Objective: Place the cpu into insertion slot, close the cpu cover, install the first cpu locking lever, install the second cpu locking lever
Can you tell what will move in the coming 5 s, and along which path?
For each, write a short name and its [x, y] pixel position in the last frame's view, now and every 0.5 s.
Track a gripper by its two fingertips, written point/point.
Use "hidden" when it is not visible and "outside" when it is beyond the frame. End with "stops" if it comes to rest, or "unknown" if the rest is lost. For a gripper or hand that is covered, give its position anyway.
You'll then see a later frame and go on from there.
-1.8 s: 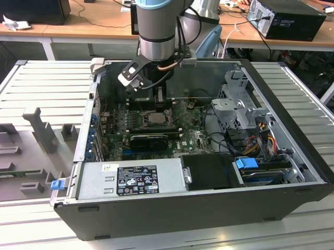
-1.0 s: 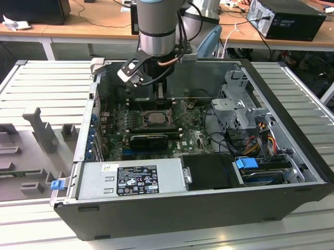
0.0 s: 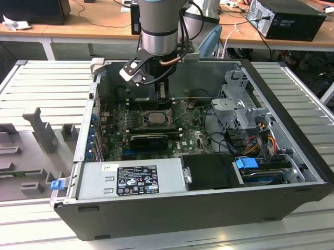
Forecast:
gripper: [162, 108]/[162, 108] [162, 106]/[162, 106] [167, 106]/[167, 106] [168, 105]/[168, 105] [169, 104]/[169, 104] [177, 104]/[177, 104] [187, 105]/[187, 104] [193, 107]/[193, 107] [188, 108]/[188, 108] stops

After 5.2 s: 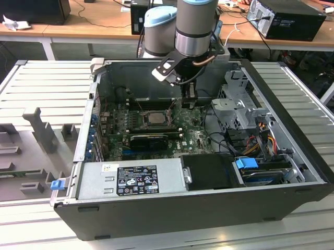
metal CPU socket cover: [175, 109] [174, 109] [173, 109] [171, 109] [170, 108] [169, 108] [161, 115] [157, 118] stops
gripper: [185, 108]/[185, 108] [184, 108]/[184, 108] [184, 108]/[184, 108] [182, 108]/[182, 108] [177, 108]/[177, 108] [176, 108]/[176, 108] [173, 109]/[173, 108] [169, 109]/[169, 109] [166, 109]/[166, 109] [165, 111]/[165, 111] [164, 113]/[164, 112]

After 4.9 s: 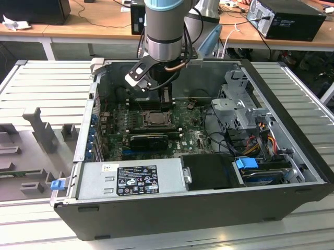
gripper: [164, 112]/[164, 112] [163, 115]/[163, 114] [160, 115]/[160, 115] [157, 116]/[157, 115] [157, 116]/[157, 115] [157, 115]/[157, 115] [157, 113]/[157, 113] [157, 112]/[157, 112] [157, 107]/[157, 107] stops

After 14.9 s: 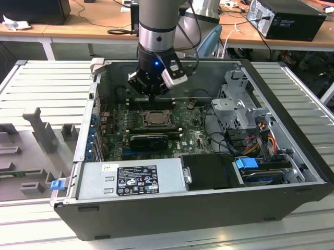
gripper: [151, 105]/[151, 105] [150, 105]/[150, 105] [144, 105]/[144, 105] [141, 105]/[140, 105] [139, 105]/[139, 105] [136, 105]/[136, 105] [130, 103]/[129, 103] [130, 100]/[129, 100] [131, 100]/[131, 100] [134, 100]/[134, 100] [137, 100]/[137, 100]

